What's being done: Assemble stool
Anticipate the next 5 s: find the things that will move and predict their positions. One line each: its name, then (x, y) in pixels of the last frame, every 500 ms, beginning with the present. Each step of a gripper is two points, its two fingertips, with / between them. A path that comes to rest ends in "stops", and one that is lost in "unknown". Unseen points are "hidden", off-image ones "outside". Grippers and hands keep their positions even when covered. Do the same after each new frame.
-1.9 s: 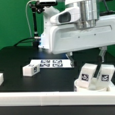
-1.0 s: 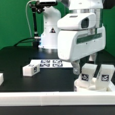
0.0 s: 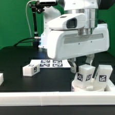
white stool leg: (84, 77) (84, 77) (84, 77) (86, 77) (87, 77) (87, 77) (87, 76) (86, 77) stops
white stool leg: (102, 78) (103, 77) (104, 77) (105, 75) (105, 75) (104, 75) stops
round white stool seat: (88, 88) (89, 87) (90, 87) stops
gripper: (77, 71)/(85, 69) (76, 72)/(87, 70) (77, 71)/(89, 71) (83, 71)/(94, 71) (88, 71)/(96, 72) (91, 71)/(94, 73) (93, 71)/(93, 73) (93, 67)/(93, 70) (91, 63)/(94, 66) (87, 63)/(104, 64) (83, 62)/(104, 61)

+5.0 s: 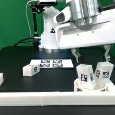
white stool leg: (86, 77) (86, 77) (86, 77) (86, 77) (86, 77) (86, 77) (87, 77) (88, 77) (89, 77) (91, 77) (93, 77)
white stool leg: (104, 74) (104, 74) (104, 74) (104, 74) (104, 74) (104, 74) (103, 75) (103, 74) (103, 73) (101, 73) (100, 72)
gripper: (83, 62)/(104, 61) (81, 63)/(104, 60) (81, 65)/(100, 61) (83, 67)/(96, 62) (81, 72)/(94, 67) (84, 72)/(91, 68) (83, 71)/(92, 69) (82, 71)/(93, 70) (83, 70)/(95, 70) (85, 70)/(96, 71) (88, 69)/(97, 71)

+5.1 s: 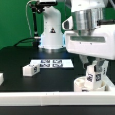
white stool leg: (94, 77) (97, 77) (100, 77) (102, 77) stops
white stool leg: (99, 72) (97, 72) (93, 71) (90, 71) (89, 72) stops
gripper: (88, 69)/(97, 71) (93, 69)/(98, 72) (99, 68)/(99, 72) (102, 67)/(100, 71) (102, 66)/(99, 72) (86, 57)/(90, 61) (85, 57)/(90, 61) (68, 59)/(79, 63) (64, 60)/(80, 63) (45, 65)/(62, 67) (44, 65)/(62, 67)

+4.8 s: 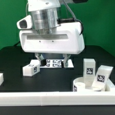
white stool leg: (31, 70) (31, 70) (31, 70) (31, 70) (31, 70) (31, 70) (31, 70) (32, 70) (33, 70) (37, 66) (43, 61)
gripper: (45, 65)/(63, 67) (28, 66)/(44, 68) (19, 66)/(34, 68) (16, 67)/(29, 70) (17, 67)/(30, 69) (17, 68)/(30, 70) (19, 68)/(32, 69) (23, 71)/(36, 72) (27, 72)/(36, 72) (28, 71)/(35, 72) (40, 57)/(47, 59)

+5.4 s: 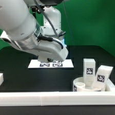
white stool leg: (102, 78) (102, 78) (102, 78) (102, 78) (102, 78) (102, 78) (102, 78) (102, 78) (101, 77) (99, 78) (99, 78)
white stool leg: (89, 72) (89, 72) (89, 72) (89, 72) (89, 72) (89, 72) (89, 72) (90, 72) (90, 71) (87, 71) (87, 72)
white stool leg: (47, 57) (52, 58) (57, 60) (65, 61) (72, 60) (78, 62) (80, 64) (80, 68) (80, 71) (77, 73) (75, 73)
round white stool seat: (89, 86) (89, 86) (89, 86) (89, 86) (89, 86) (89, 86) (89, 86) (89, 86) (89, 86) (87, 86) (86, 86)
gripper: (42, 58)/(50, 60) (43, 59)/(52, 61) (49, 60)/(58, 61) (59, 57)/(69, 57) (65, 56)/(76, 55) (71, 57)/(81, 56) (75, 59)/(86, 57) (73, 63)/(84, 62) (74, 67)/(85, 66) (72, 68)/(82, 68) (68, 68)/(85, 68)

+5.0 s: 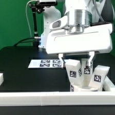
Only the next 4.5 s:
gripper: (68, 68)/(85, 68) (65, 66)/(86, 66) (62, 59)/(84, 58) (60, 61)/(81, 61) (59, 60)/(80, 60) (59, 60)/(81, 60) (58, 61)/(80, 59) (60, 61)/(78, 58) (66, 62)/(81, 59) (68, 66)/(82, 63)

